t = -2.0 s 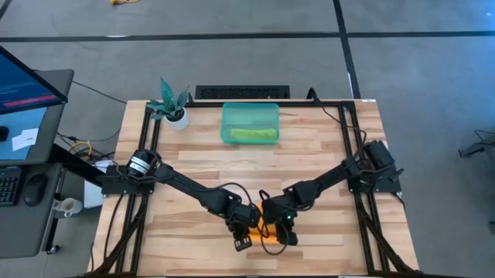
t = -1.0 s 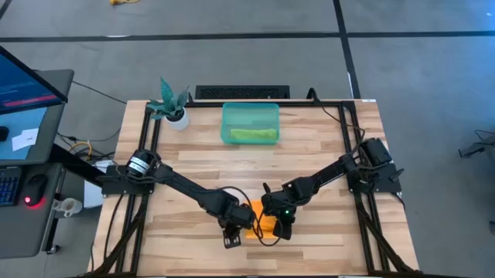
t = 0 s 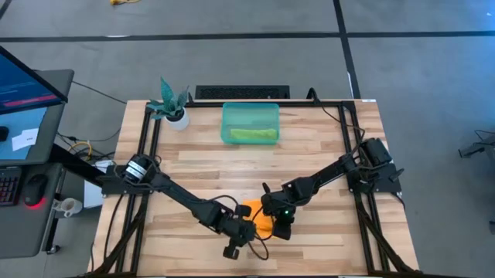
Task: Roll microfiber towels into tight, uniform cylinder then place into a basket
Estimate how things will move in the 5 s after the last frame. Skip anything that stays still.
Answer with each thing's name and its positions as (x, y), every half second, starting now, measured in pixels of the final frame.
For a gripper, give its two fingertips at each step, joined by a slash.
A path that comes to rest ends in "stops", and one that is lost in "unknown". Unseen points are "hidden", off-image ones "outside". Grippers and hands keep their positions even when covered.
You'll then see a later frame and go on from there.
robot's left gripper: (249, 236)/(248, 241) (249, 225)/(248, 230) (245, 222)/(246, 227) (244, 221)/(245, 226) (243, 220)/(244, 225) (244, 219)/(245, 224) (244, 219)/(245, 224) (245, 219)/(246, 224) (250, 225)/(250, 231) (261, 223)/(260, 229) (256, 218)/(256, 223)
robot's right gripper: (279, 235)/(279, 234) (279, 235)/(279, 234) (277, 235)/(278, 232) (280, 234)/(280, 230) (287, 226)/(286, 222) (277, 245)/(273, 240) (269, 233)/(268, 228) (273, 228)/(272, 223) stops

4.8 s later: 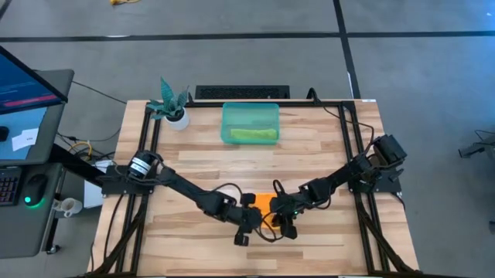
robot's left gripper: (258, 222)/(257, 227) (253, 219)/(253, 224) (253, 219)/(254, 224) (253, 219)/(253, 223) (253, 218)/(254, 223) (255, 217)/(255, 221) (255, 216)/(256, 221) (256, 214)/(257, 219) (256, 215)/(257, 219) (256, 214)/(256, 220) (256, 210)/(256, 221)
robot's right gripper: (273, 227)/(273, 222) (273, 227)/(273, 222) (274, 229)/(274, 221) (285, 215)/(284, 206) (287, 228)/(285, 217) (282, 232)/(279, 221) (275, 236)/(270, 225) (275, 227)/(271, 216) (274, 219)/(272, 208) (274, 214)/(273, 211) (274, 214)/(274, 212)

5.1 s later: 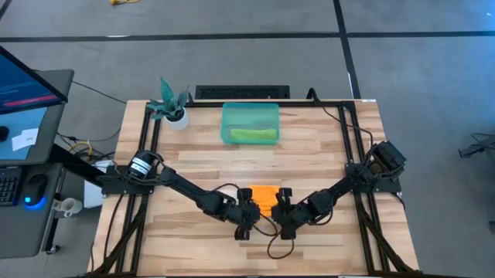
orange microfiber towel: (262, 202) (262, 201) (262, 201) (262, 208) (262, 216) (262, 222) stops
robot's left gripper: (256, 210)/(256, 221) (251, 205)/(250, 215) (250, 203)/(249, 213) (250, 214)/(250, 215) (247, 230)/(247, 231) (244, 237)/(244, 238) (244, 233)/(244, 238) (241, 228)/(241, 234) (253, 235)/(251, 241) (254, 229)/(253, 235) (249, 230)/(249, 236)
robot's right gripper: (274, 214)/(274, 212) (274, 214)/(274, 212) (274, 214)/(274, 212) (276, 219)/(276, 217) (281, 232)/(280, 230) (277, 234)/(277, 233) (277, 234)/(278, 233) (276, 233)/(277, 232) (275, 232)/(275, 231) stops

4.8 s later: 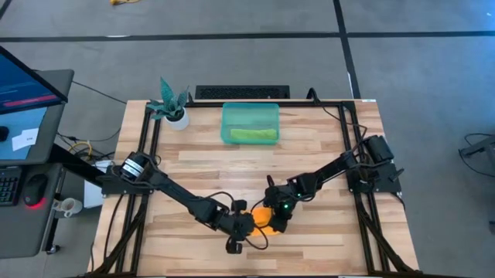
orange microfiber towel: (261, 222) (262, 221) (263, 220) (264, 220) (265, 220) (265, 219) (265, 219) (266, 214) (267, 210) stops
robot's left gripper: (250, 229)/(249, 235) (248, 229)/(248, 235) (247, 229)/(248, 235) (247, 229)/(247, 234) (247, 229)/(248, 234) (248, 228)/(249, 233) (248, 227)/(249, 232) (253, 219)/(253, 225) (255, 210)/(255, 216) (256, 212)/(256, 218) (262, 221)/(261, 227)
robot's right gripper: (274, 231)/(274, 230) (272, 231)/(274, 227) (273, 231)/(275, 225) (279, 220)/(281, 213) (279, 230)/(277, 221) (273, 231)/(272, 227) (274, 226)/(274, 226) (277, 224)/(277, 224) (279, 217)/(279, 217) stops

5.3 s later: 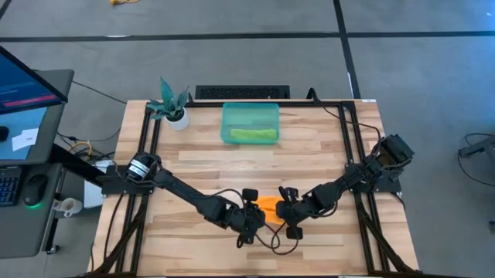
robot's right gripper: (280, 217)/(280, 217) (280, 217)/(280, 217) (280, 217)/(280, 217) (280, 218)/(280, 216) (279, 218)/(279, 211) (283, 216)/(282, 209) (289, 228)/(288, 221) (286, 227)/(285, 220) (283, 235)/(279, 224) (279, 222)/(278, 211) (279, 221)/(278, 210)

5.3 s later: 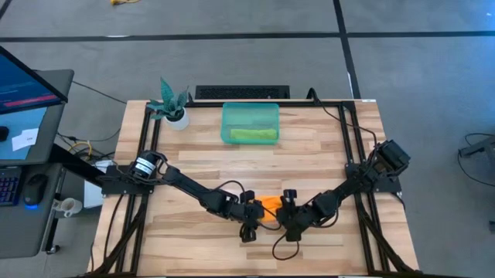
orange microfiber towel: (268, 208) (268, 207) (267, 206) (267, 206) (268, 206) (268, 206) (268, 205) (270, 226) stops
robot's left gripper: (258, 215)/(259, 223) (258, 210)/(258, 218) (236, 204)/(236, 211) (227, 203)/(228, 209) (250, 216)/(248, 223) (255, 208)/(254, 215) (251, 207)/(251, 213) (252, 236)/(251, 237) (249, 241)/(249, 242) (249, 239)/(249, 240) (245, 233)/(244, 240)
robot's right gripper: (279, 218)/(279, 212) (279, 216)/(279, 214) (279, 216)/(279, 214) (279, 217)/(279, 215) (279, 217)/(279, 215) (280, 218)/(279, 216) (280, 219)/(280, 217) (288, 239)/(287, 237) (285, 237)/(285, 236) (284, 235)/(284, 234) (287, 233)/(287, 232)

